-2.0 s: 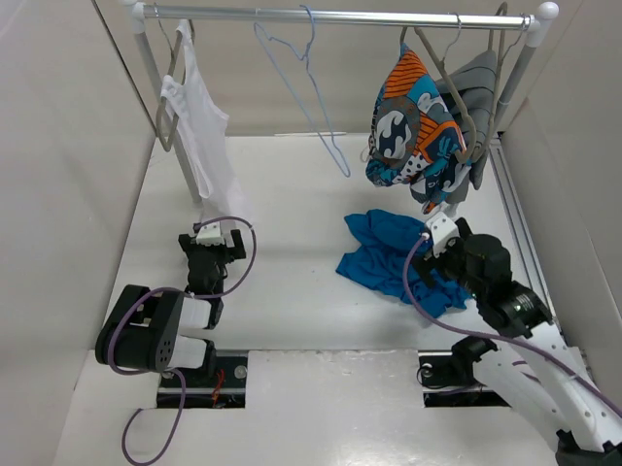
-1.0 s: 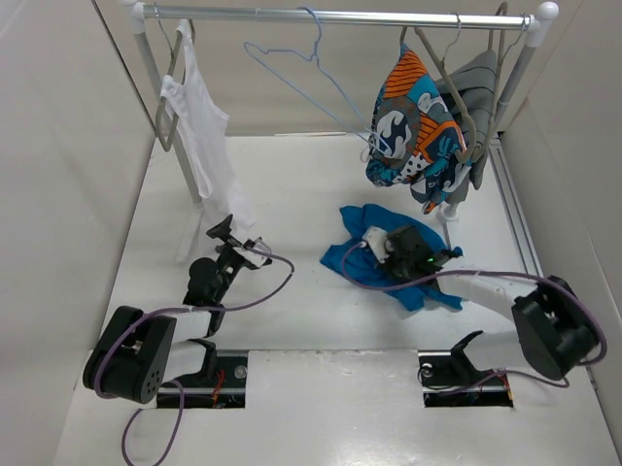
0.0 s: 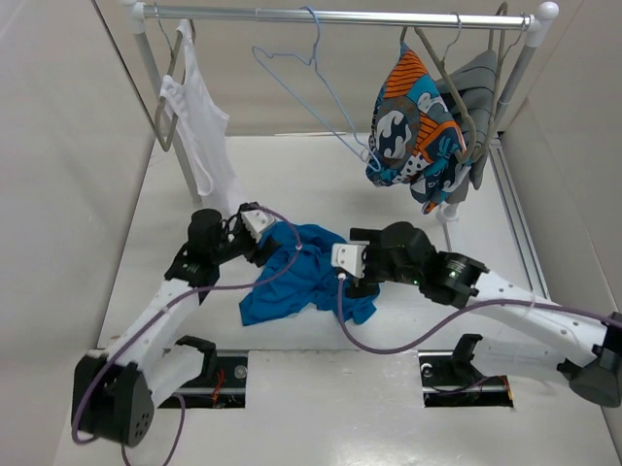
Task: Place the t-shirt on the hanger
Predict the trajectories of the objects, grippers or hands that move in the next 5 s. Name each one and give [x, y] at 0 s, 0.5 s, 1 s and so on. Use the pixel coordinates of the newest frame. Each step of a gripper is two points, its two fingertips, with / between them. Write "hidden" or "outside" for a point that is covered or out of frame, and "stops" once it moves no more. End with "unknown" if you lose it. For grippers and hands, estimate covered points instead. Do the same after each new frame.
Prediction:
light blue wire hanger: [317, 97] [318, 96] [318, 97] [315, 100] [305, 102] [311, 100] [307, 102] [303, 90] [310, 97] [312, 91] [336, 141]
robot's left gripper: [268, 225]/[280, 241] [304, 254]/[305, 265] [286, 282]/[281, 292] [302, 235]/[308, 248] [304, 231]/[310, 239] [298, 230]/[298, 230] [295, 251]/[295, 251] [292, 264]/[292, 264] [293, 260]/[293, 260] [292, 260]/[292, 260] [294, 251]/[294, 251]
robot's right gripper: [346, 277]/[350, 240] [353, 275]/[357, 244] [350, 268]/[352, 257] [350, 274]/[355, 250] [357, 265]/[364, 239] [364, 221]/[374, 195] [324, 108]/[345, 78] [265, 125]/[288, 108] [272, 110]/[292, 104] [294, 125]/[294, 125] [340, 197]/[340, 197]

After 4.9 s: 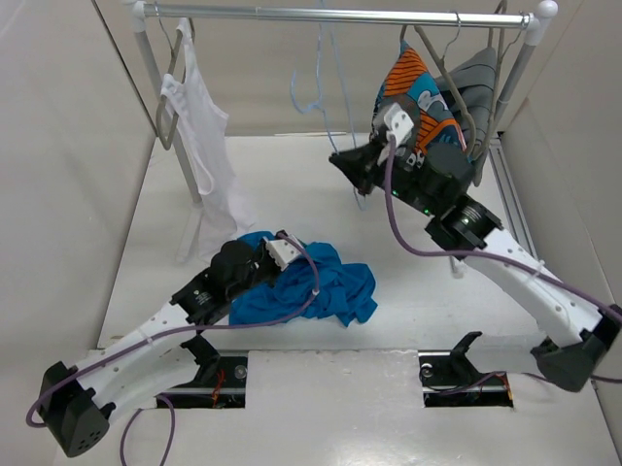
light blue wire hanger: [333, 109] [345, 247] [375, 286] [384, 297] [385, 297] [385, 297] [364, 278] [349, 263] [327, 260] [323, 272] [323, 274]
robot's left gripper: [292, 254]/[292, 254] [302, 247]/[302, 247] [314, 217]/[314, 217] [325, 221]/[325, 221] [323, 218]/[323, 218] [326, 215]/[326, 215] [332, 223]/[332, 223] [337, 232]/[337, 232] [339, 232]/[341, 251] [304, 221]/[307, 248] [314, 258]/[312, 270]
robot's right gripper: [330, 155]/[330, 155] [366, 285]/[366, 285] [400, 328]/[400, 328] [402, 331]/[402, 331] [404, 332]/[404, 332] [404, 333]/[404, 333] [380, 307]/[380, 307] [375, 292]/[375, 292] [358, 282]/[358, 282] [358, 290]/[358, 290] [358, 297]/[358, 297]

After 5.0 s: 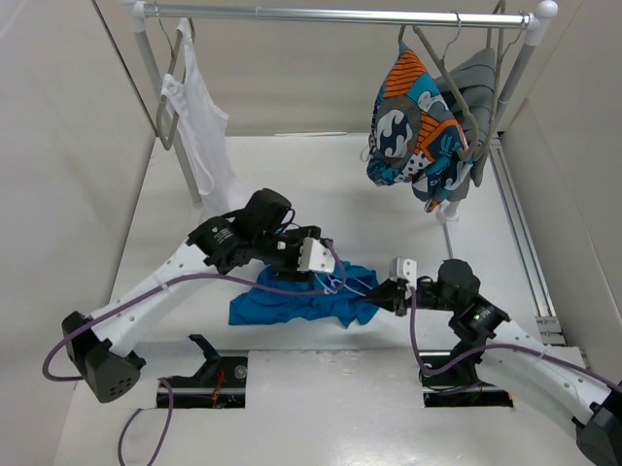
blue t-shirt: [304, 289] [307, 287] [309, 284] [311, 282] [311, 282] [313, 284] [318, 283] [318, 286] [316, 289] [316, 289] [342, 297]
light blue wire hanger: [323, 275] [321, 271] [326, 256] [330, 243] [330, 240] [335, 262] [336, 273] [336, 278] [336, 280] [336, 279] [350, 271]
robot's left gripper: [314, 255]/[311, 273] [309, 264]/[309, 265] [300, 274]/[300, 274] [306, 268]/[306, 268] [309, 267]/[309, 268] [306, 275]/[306, 275] [299, 282]/[299, 282] [311, 282]/[311, 282] [317, 284]/[317, 284] [319, 278]/[319, 278] [322, 258]/[322, 258]
robot's right gripper: [358, 297]/[358, 297] [360, 281]/[362, 275] [361, 279]/[370, 244] [381, 271]/[395, 261] [353, 265]/[368, 257] [385, 259]/[385, 259] [418, 252]/[418, 252] [367, 249]/[368, 246] [363, 288]/[365, 261] [356, 285]/[356, 285] [387, 282]/[387, 281]

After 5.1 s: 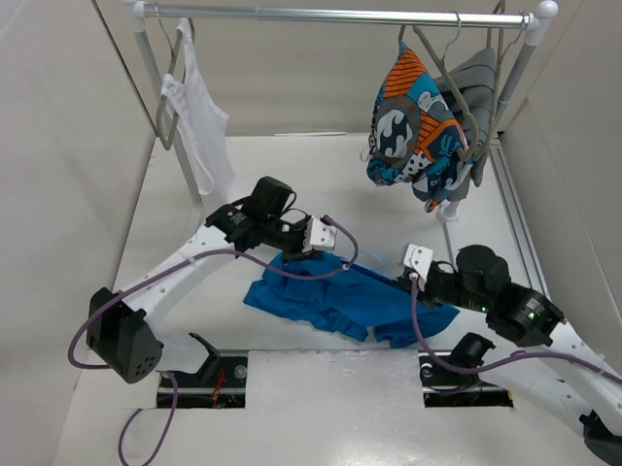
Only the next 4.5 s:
blue t-shirt: [348, 299] [365, 292] [362, 282] [358, 283] [353, 241] [338, 167] [399, 151] [395, 141] [399, 149] [399, 150]
light blue wire hanger: [354, 269] [375, 257] [363, 238] [355, 236] [356, 175] [365, 83] [434, 64] [423, 68] [421, 78] [422, 80]
orange and teal patterned shorts: [415, 131] [415, 131] [415, 131] [415, 131] [415, 131] [415, 131] [442, 117] [442, 118] [446, 123] [446, 126]
robot's left gripper: [321, 256]/[321, 256] [307, 229]/[308, 232] [308, 215]/[308, 218] [306, 226]/[306, 230] [260, 177]/[289, 211] [262, 188]/[292, 219] [260, 192]/[290, 222] [260, 197]/[290, 226] [264, 213]/[291, 241] [259, 242]/[285, 264]
robot's right gripper: [392, 281]/[392, 281] [412, 269]/[412, 269] [390, 248]/[390, 248] [380, 245]/[380, 244] [379, 180]/[379, 180] [394, 95]/[394, 95] [447, 72]/[447, 72] [423, 94]/[447, 85] [427, 161]/[475, 140] [418, 298]/[451, 288]

